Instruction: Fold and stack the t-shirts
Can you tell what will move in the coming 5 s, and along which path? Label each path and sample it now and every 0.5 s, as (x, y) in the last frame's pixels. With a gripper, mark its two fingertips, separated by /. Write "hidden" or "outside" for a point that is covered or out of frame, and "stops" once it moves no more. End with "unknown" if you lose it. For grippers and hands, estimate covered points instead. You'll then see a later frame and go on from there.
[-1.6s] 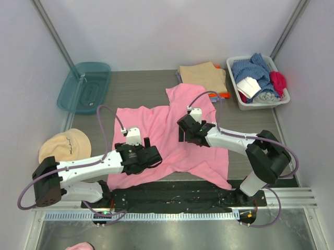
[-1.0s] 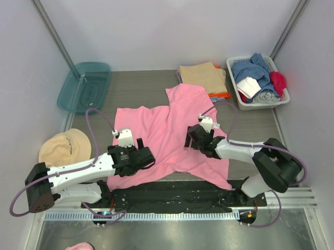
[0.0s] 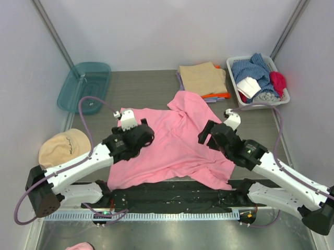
stack of folded shirts with tan top: (204, 82) (204, 82) (204, 82) (203, 82) (203, 82) (202, 82) (189, 83) (167, 83) (148, 85) (141, 85) (139, 85)
robot's left gripper: (127, 138)/(146, 132) (166, 91)/(182, 88) (172, 88)/(184, 84) (178, 87)/(189, 83) (186, 89)/(197, 85) (189, 88)/(190, 88) (177, 88)/(178, 88) (152, 87)/(153, 86) (134, 90)/(135, 89) (121, 90)/(132, 84) (126, 74)/(139, 68)
robot's right gripper: (200, 136)/(215, 140) (205, 130)/(221, 135) (205, 132)/(222, 137) (204, 132)/(220, 137) (204, 132)/(221, 137) (205, 131)/(223, 136) (205, 134)/(222, 139) (202, 133)/(219, 138) (199, 133)/(216, 137) (198, 133)/(215, 137) (197, 135)/(214, 138)

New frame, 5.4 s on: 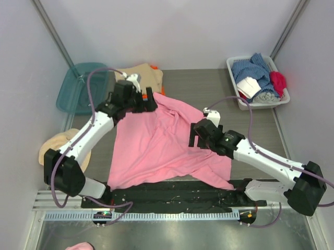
pink t-shirt: (167, 145) (167, 145) (170, 139) (174, 131) (174, 127) (174, 125) (173, 124) (173, 124) (168, 122) stops
robot's left gripper: (140, 107)/(157, 105) (136, 150)/(154, 150) (138, 146)/(156, 146) (139, 127)/(156, 126) (139, 119)/(155, 118) (136, 140)/(153, 139) (141, 149)/(159, 149) (140, 148)/(158, 147) (137, 148)/(155, 147) (133, 148)/(151, 147) (133, 148)/(152, 147)
robot's right gripper: (191, 141)/(209, 141) (181, 144)/(198, 143) (177, 139)/(193, 138) (185, 121)/(200, 122) (188, 109)/(203, 110) (201, 125)/(219, 128) (207, 152)/(224, 156) (209, 157)/(218, 159) (204, 156)/(205, 156) (194, 130)/(194, 130) (192, 102)/(201, 103)

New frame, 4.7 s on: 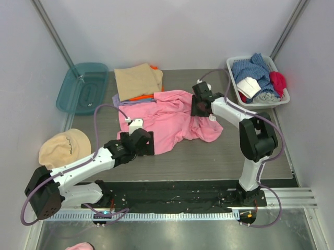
robot's left gripper: (133, 147)/(152, 147) (134, 148)/(153, 148) (136, 147)/(154, 147) (136, 147)/(154, 147) (135, 147)/(154, 147) (135, 147)/(154, 147) (135, 148)/(153, 147) (135, 147)/(153, 147) (122, 143)/(139, 138) stops
robot's right gripper: (193, 115)/(200, 116) (195, 113)/(204, 113) (199, 124)/(208, 126) (202, 123)/(210, 128) (199, 116)/(206, 121) (203, 116)/(209, 122) (201, 120)/(206, 125) (203, 122)/(203, 122) (204, 118)/(206, 120) (206, 117)/(212, 122) (205, 118)/(210, 123)

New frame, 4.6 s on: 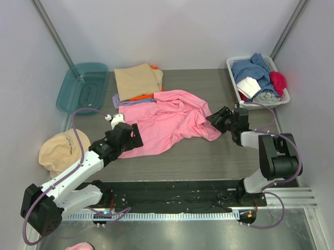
robot's left gripper: (123, 144)/(140, 139) (123, 144)/(141, 140) (122, 145)/(140, 140) (122, 146)/(140, 141) (115, 155)/(131, 148) (112, 158)/(127, 150) (112, 158)/(126, 150) (113, 154)/(123, 149) (117, 152)/(121, 150) (119, 150)/(119, 150) (117, 112)/(117, 112)
robot's right gripper: (207, 118)/(212, 123) (204, 117)/(209, 123) (203, 118)/(206, 123) (204, 119)/(204, 119) (205, 117)/(205, 117) (205, 119)/(205, 119) (205, 119)/(205, 119) (205, 119)/(205, 119) (205, 119)/(205, 119) (205, 120)/(205, 120) (224, 86)/(224, 86)

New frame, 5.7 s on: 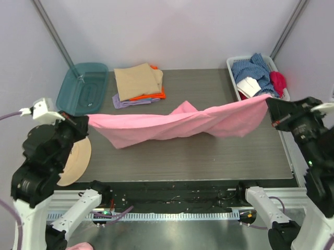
pink t-shirt: (180, 123) (176, 146) (173, 147) (186, 76) (179, 94) (173, 110) (172, 115) (173, 118) stops
robot's left gripper: (87, 115)/(88, 115) (69, 112)/(69, 112) (114, 100)/(114, 100) (101, 36)/(101, 36) (108, 101)/(109, 100) (113, 139)/(114, 139) (112, 148)/(112, 147) (104, 151)/(105, 149) (95, 150)/(106, 137) (124, 137)/(140, 133) (144, 137)/(161, 138)
robot's right gripper: (270, 97)/(270, 97) (283, 104)/(283, 104) (248, 96)/(248, 96) (257, 33)/(257, 33) (240, 101)/(240, 102) (229, 145)/(229, 145) (229, 161)/(229, 161) (226, 162)/(231, 166) (222, 145)/(232, 151) (199, 137)/(211, 139) (201, 143)/(214, 145)

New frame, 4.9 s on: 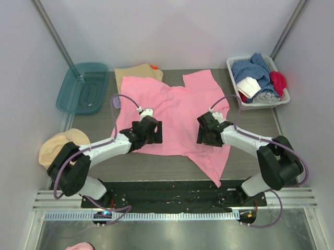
pink t-shirt: (173, 118) (173, 119) (174, 120) (174, 119) (175, 121) (178, 126) (179, 128) (179, 128) (179, 129) (178, 131) (177, 133)
robot's left gripper: (143, 137)/(160, 137) (151, 144)/(167, 146) (147, 146)/(164, 147) (130, 137)/(148, 135) (120, 140)/(139, 137) (117, 141)/(136, 137) (122, 145)/(140, 143) (133, 147)/(149, 146) (130, 152)/(146, 149) (127, 161)/(143, 155) (130, 144)/(148, 138)
robot's right gripper: (201, 142)/(214, 144) (204, 146)/(217, 149) (211, 151)/(226, 155) (192, 142)/(208, 144) (187, 147)/(202, 148) (197, 158)/(213, 160) (197, 151)/(214, 153) (189, 144)/(206, 146) (190, 146)/(207, 147) (190, 147)/(207, 148) (190, 139)/(209, 140)

